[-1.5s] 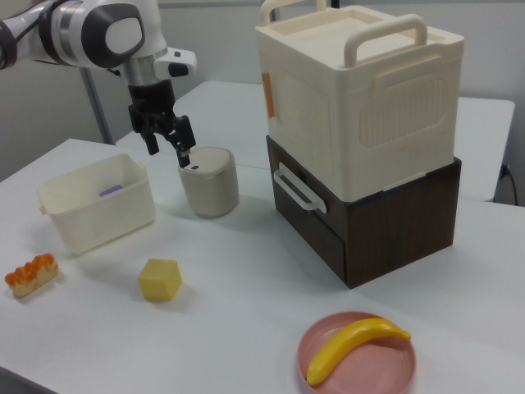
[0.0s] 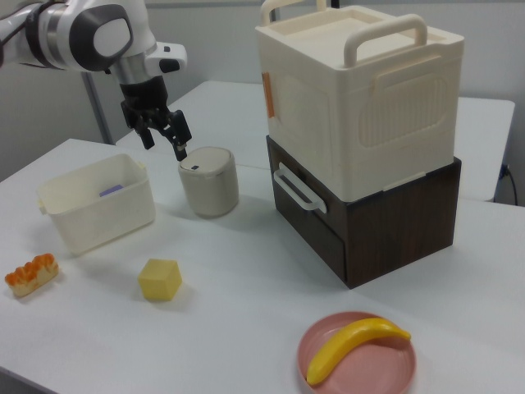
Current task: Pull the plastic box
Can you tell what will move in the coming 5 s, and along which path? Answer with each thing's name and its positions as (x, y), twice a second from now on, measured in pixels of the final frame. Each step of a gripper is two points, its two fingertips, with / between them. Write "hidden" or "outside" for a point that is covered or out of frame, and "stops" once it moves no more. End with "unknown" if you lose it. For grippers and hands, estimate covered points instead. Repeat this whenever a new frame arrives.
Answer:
white plastic box: (98, 203) (98, 203) (98, 203) (98, 203) (98, 203) (98, 204) (103, 210) (110, 214) stops
purple block: (113, 196) (113, 196) (113, 196) (113, 196) (113, 196) (114, 197) (119, 203) (126, 206) stops
black robot gripper: (149, 147)/(181, 159) (111, 143)/(150, 143) (86, 166)/(127, 157) (74, 184)/(115, 170) (78, 195)/(118, 180) (82, 206)/(122, 190) (85, 214)/(126, 196) (97, 215)/(137, 199) (115, 193)/(152, 185) (136, 158)/(167, 160) (157, 123)/(183, 136)

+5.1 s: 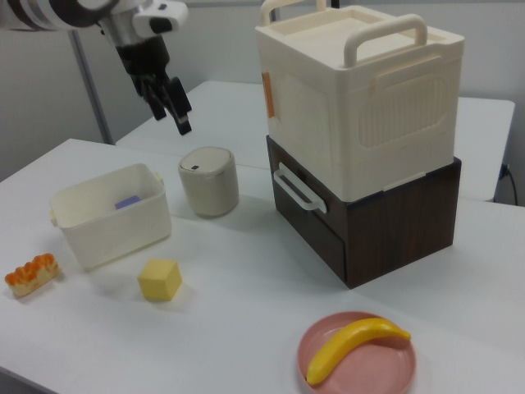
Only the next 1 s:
black robot gripper: (160, 118)/(185, 133) (151, 130)/(178, 144) (144, 139)/(172, 152)

